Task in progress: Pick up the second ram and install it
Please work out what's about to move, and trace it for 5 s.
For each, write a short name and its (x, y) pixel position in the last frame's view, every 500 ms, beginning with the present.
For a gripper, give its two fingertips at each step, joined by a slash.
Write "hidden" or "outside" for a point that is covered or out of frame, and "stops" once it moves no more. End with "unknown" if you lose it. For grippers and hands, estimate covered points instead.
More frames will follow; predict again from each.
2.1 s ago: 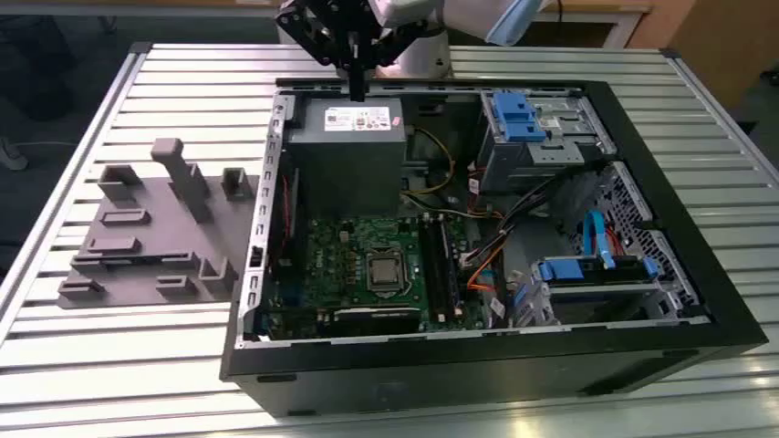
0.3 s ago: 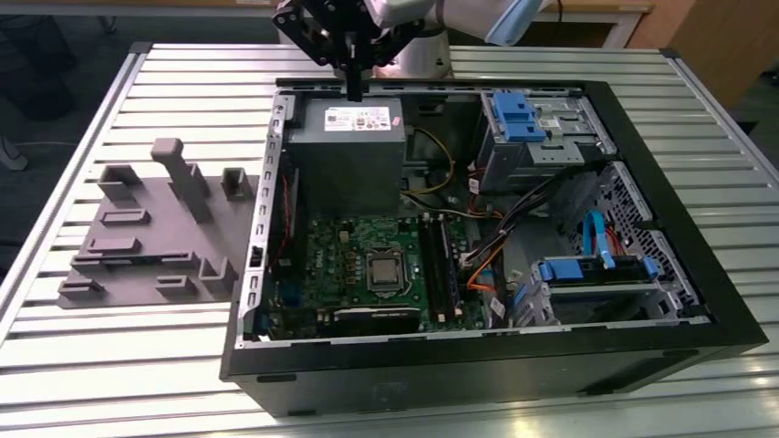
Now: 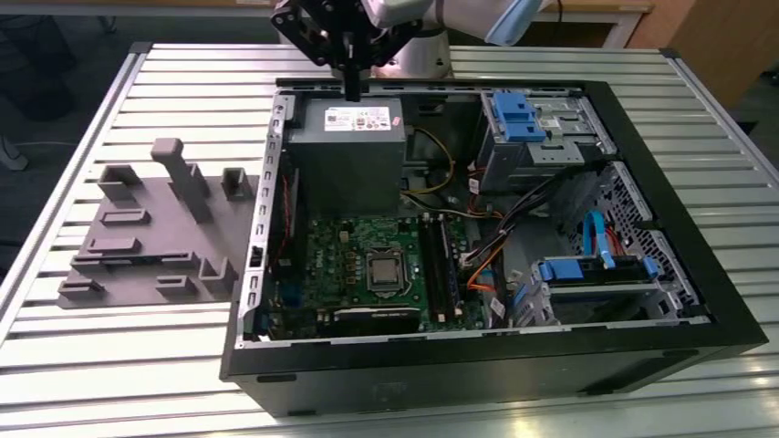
gripper: (353, 98)/(352, 98) (344, 99)/(344, 99) (332, 99)/(332, 99) (326, 99)/(325, 99) (321, 99)/(320, 99) (317, 99)/(317, 99) (314, 99)/(314, 99) (311, 100)/(310, 100) (308, 100)/(307, 100) (304, 100)/(304, 100) (300, 100)/(300, 100)

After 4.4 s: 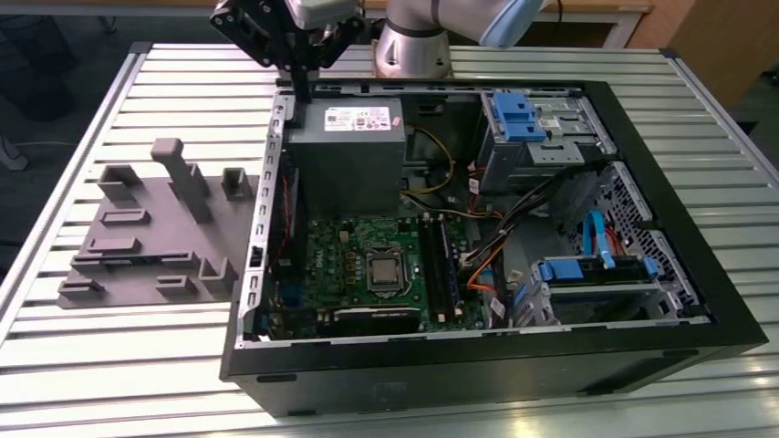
gripper: (305, 100)/(305, 100) (301, 100)/(300, 100) (297, 100)/(297, 100) (293, 100)/(293, 100) (289, 100)/(288, 100) (284, 100)/(284, 100) (280, 101)/(280, 101) (275, 101)/(275, 101) (270, 101)/(269, 101) (264, 101)/(263, 101) (258, 101)/(257, 101)

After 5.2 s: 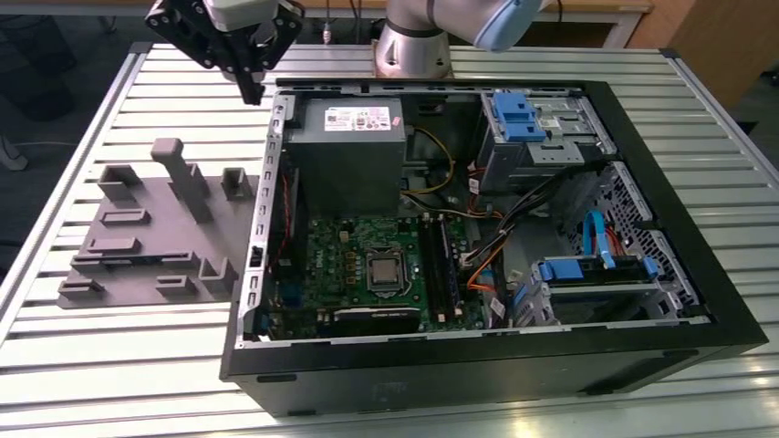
gripper: (255, 101)/(254, 101) (248, 102)/(248, 102) (241, 102)/(241, 102) (235, 102)/(235, 102) (228, 102)/(227, 102) (221, 103)/(220, 102) (213, 103)/(212, 103) (203, 103)/(203, 103) (194, 103)/(194, 103) (186, 104)/(185, 104) (177, 104)/(177, 104)

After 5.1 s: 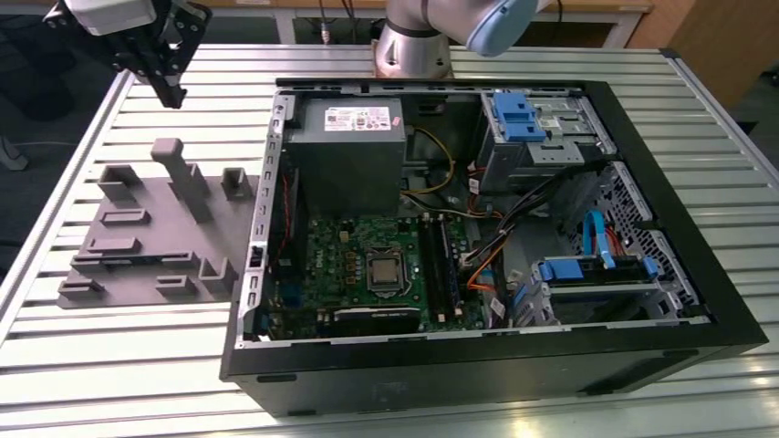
gripper: (176, 104)/(175, 104) (167, 105)/(166, 105) (158, 105)/(157, 105) (149, 106)/(148, 106) (139, 106)/(139, 106) (128, 107)/(127, 107) (117, 107)/(116, 107) (106, 108)/(105, 108) (94, 109)/(94, 109) stops

